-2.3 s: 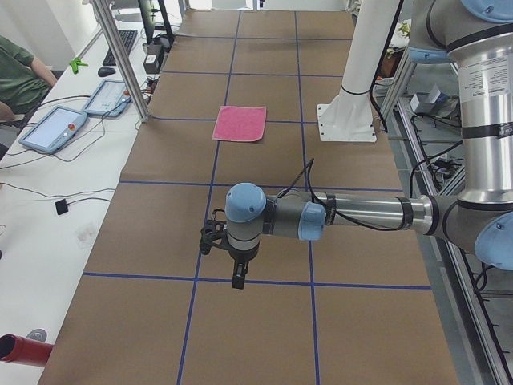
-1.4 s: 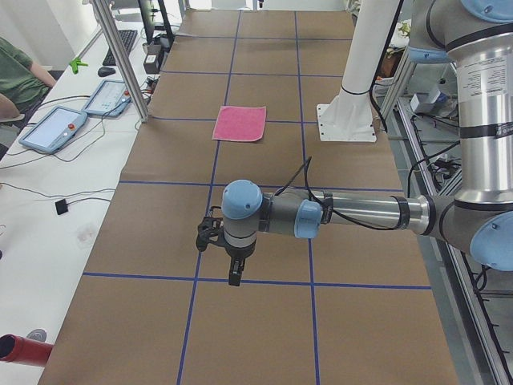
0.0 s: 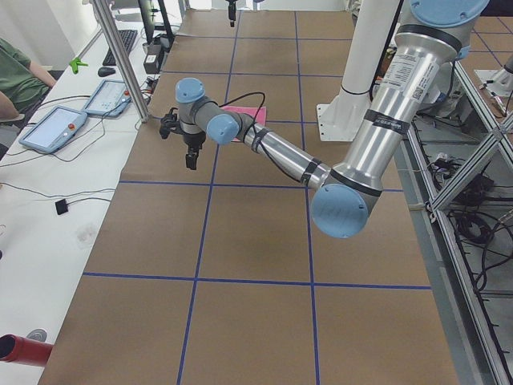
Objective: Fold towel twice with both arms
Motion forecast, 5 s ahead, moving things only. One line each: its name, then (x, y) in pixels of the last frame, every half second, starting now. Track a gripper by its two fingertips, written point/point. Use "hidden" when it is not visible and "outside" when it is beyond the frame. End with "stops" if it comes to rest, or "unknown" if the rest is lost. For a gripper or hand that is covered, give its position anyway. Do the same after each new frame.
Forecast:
robot's left gripper: (193, 170)/(199, 151) (218, 147)/(216, 129) (236, 140)/(231, 123) (249, 137)/(243, 120) (253, 138)/(248, 123) (255, 140)/(251, 128) (256, 141)/(253, 132) (256, 137)/(255, 134) stops
robot's right gripper: (233, 28)/(235, 22) (231, 43)/(234, 39) (236, 62)/(241, 59) (247, 81)/(252, 78) (254, 88)/(259, 85) (256, 91)/(261, 88) (257, 92)/(262, 89) (259, 93)/(263, 90) (263, 99)/(266, 95) (264, 106)/(267, 102) (264, 111)/(267, 106)

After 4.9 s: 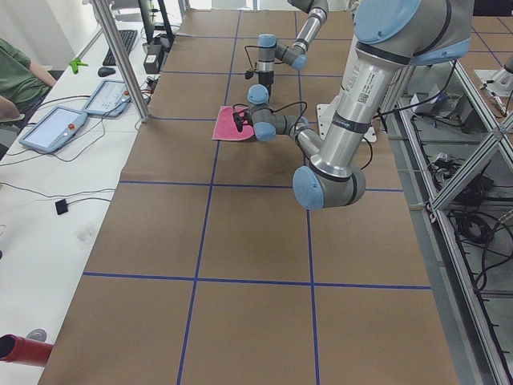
pink and grey towel: (240, 123) (240, 123) (239, 122) (238, 122) (232, 121) (229, 122) stops
robot's left gripper: (256, 134)/(256, 134) (256, 134)/(256, 134) (256, 134)/(256, 134) (253, 131)/(253, 131) (238, 127)/(238, 126) (232, 129)/(232, 129) (229, 132)/(229, 132) (227, 135)/(227, 135) stops
robot's right gripper: (263, 110)/(267, 106) (264, 111)/(266, 110) (264, 111)/(265, 110) (262, 108)/(262, 108) (253, 102)/(253, 102) (238, 101)/(238, 101) (231, 102)/(231, 102) (229, 103)/(229, 103) stops

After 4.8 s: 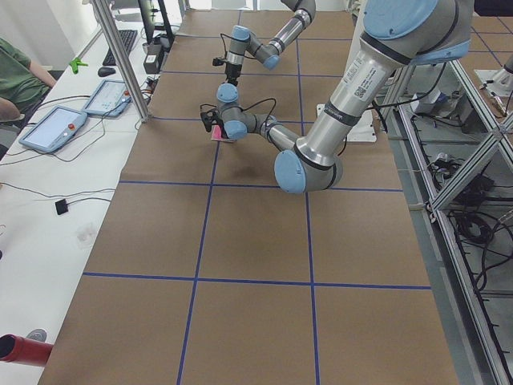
robot's left gripper: (223, 135)/(223, 135) (223, 135)/(223, 135) (224, 138)/(219, 128) (223, 136)/(215, 121) (227, 137)/(219, 122) (228, 136)/(221, 121) (226, 133)/(219, 118) (222, 129)/(215, 114) (215, 126)/(209, 111) (199, 115)/(192, 98) (194, 109)/(187, 93)
robot's right gripper: (227, 101)/(227, 101) (226, 101)/(227, 101) (223, 101)/(229, 98) (220, 97)/(228, 94) (215, 87)/(223, 84) (213, 82)/(221, 79) (212, 79)/(220, 76) (211, 76)/(219, 73) (210, 73)/(218, 71) (211, 69)/(219, 67) (220, 82)/(228, 79)

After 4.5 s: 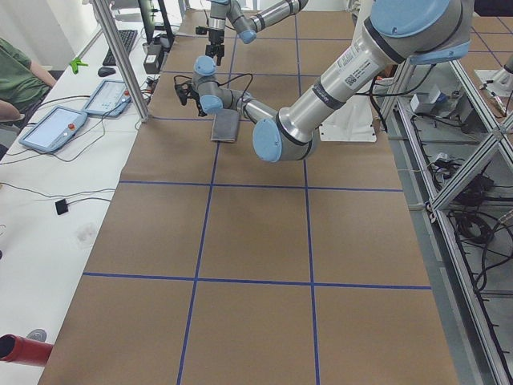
pink and grey towel: (226, 124) (226, 124) (226, 124) (226, 124) (226, 124) (226, 124) (231, 124) (237, 123) (253, 127) (257, 128) (260, 129)
robot's left gripper: (199, 115)/(192, 98) (194, 109)/(187, 93) (194, 109)/(187, 93) (194, 110)/(187, 93) (194, 111)/(187, 95) (195, 114)/(187, 98) (194, 115)/(187, 99) (194, 117)/(187, 100) (194, 120)/(187, 104) (194, 124)/(187, 107) (193, 126)/(186, 109)
robot's right gripper: (211, 69)/(219, 67) (220, 82)/(228, 79) (232, 101)/(238, 95) (237, 109)/(243, 103) (236, 111)/(241, 105) (236, 109)/(237, 108) (238, 105)/(238, 105) (256, 104)/(256, 104) (274, 118)/(274, 118) (280, 127)/(280, 127) (275, 123)/(278, 120)

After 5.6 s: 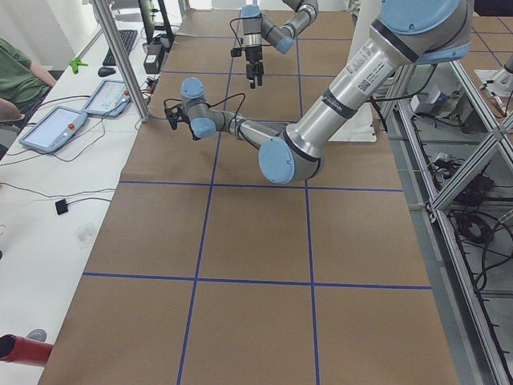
pink and grey towel: (262, 131) (263, 131) (263, 131) (264, 131) (264, 131) (263, 131) (261, 130) (259, 130) (252, 132) (244, 133) (240, 133)
robot's left gripper: (195, 139)/(187, 122) (220, 139)/(212, 121) (257, 139)/(249, 122) (280, 141)/(272, 126) (289, 142)/(281, 127) (287, 139)/(283, 132) (285, 131)/(285, 130) (278, 120)/(278, 120) (252, 126)/(252, 126) (240, 128)/(240, 128) (237, 124)/(237, 124)
robot's right gripper: (253, 90)/(260, 87) (235, 75)/(241, 72) (227, 70)/(232, 67) stops

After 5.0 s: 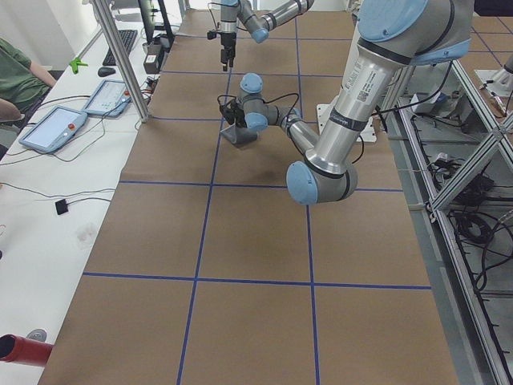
pink and grey towel: (240, 133) (237, 133) (233, 137) (230, 138) stops
robot's left gripper: (237, 123)/(237, 123) (231, 120)/(231, 120) (223, 130)/(223, 130) (218, 134)/(218, 134) (218, 137)/(208, 126) (217, 137)/(205, 123) (214, 138)/(202, 125) (207, 141)/(195, 128) (184, 141)/(174, 125) (162, 167)/(160, 147) (158, 205)/(164, 183)
robot's right gripper: (226, 72)/(231, 68) (226, 73)/(231, 69) (226, 73)/(231, 70) (226, 75)/(232, 71) (227, 75)/(232, 71) (227, 76)/(232, 71) (226, 75)/(232, 71) (226, 74)/(231, 70) (219, 64)/(224, 60) (215, 45)/(216, 38) (220, 27)/(221, 19)

